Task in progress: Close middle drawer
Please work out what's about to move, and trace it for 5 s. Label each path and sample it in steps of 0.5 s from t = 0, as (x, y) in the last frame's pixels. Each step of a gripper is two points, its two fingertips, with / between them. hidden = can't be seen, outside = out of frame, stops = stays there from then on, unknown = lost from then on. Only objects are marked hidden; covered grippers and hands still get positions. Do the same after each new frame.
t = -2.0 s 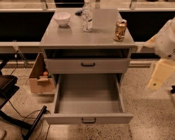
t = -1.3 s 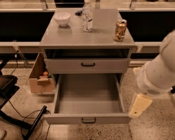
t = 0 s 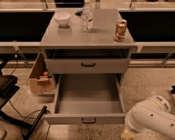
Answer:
gray drawer with black handle: (89, 100) (89, 100) (89, 100) (89, 100) (89, 99) (88, 97) (88, 94) (88, 91) (88, 88) (88, 86) (88, 84)
robot gripper: (124, 137)/(126, 119) (124, 131)/(125, 123) (119, 129)/(120, 125) (113, 127)/(114, 124) (111, 123)/(112, 120) (108, 116)/(110, 114) (102, 110)/(103, 109) (96, 107)/(97, 105) (94, 103)/(95, 101) (94, 96)/(95, 95) (96, 91)/(97, 89)

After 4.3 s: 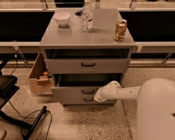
robot gripper: (94, 99)/(95, 98) (95, 92)/(97, 91) (97, 89)/(98, 87) (98, 87)/(98, 85) (97, 87)/(98, 84) (97, 89)/(98, 83) (97, 92)/(98, 81) (103, 90)/(104, 87) (111, 94)/(112, 91) (124, 87)/(124, 84) (135, 83)/(135, 80)

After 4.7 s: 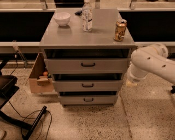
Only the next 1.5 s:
robot gripper: (128, 85)/(129, 82) (138, 82)/(138, 79) (141, 84)/(141, 73) (140, 87)/(141, 69)

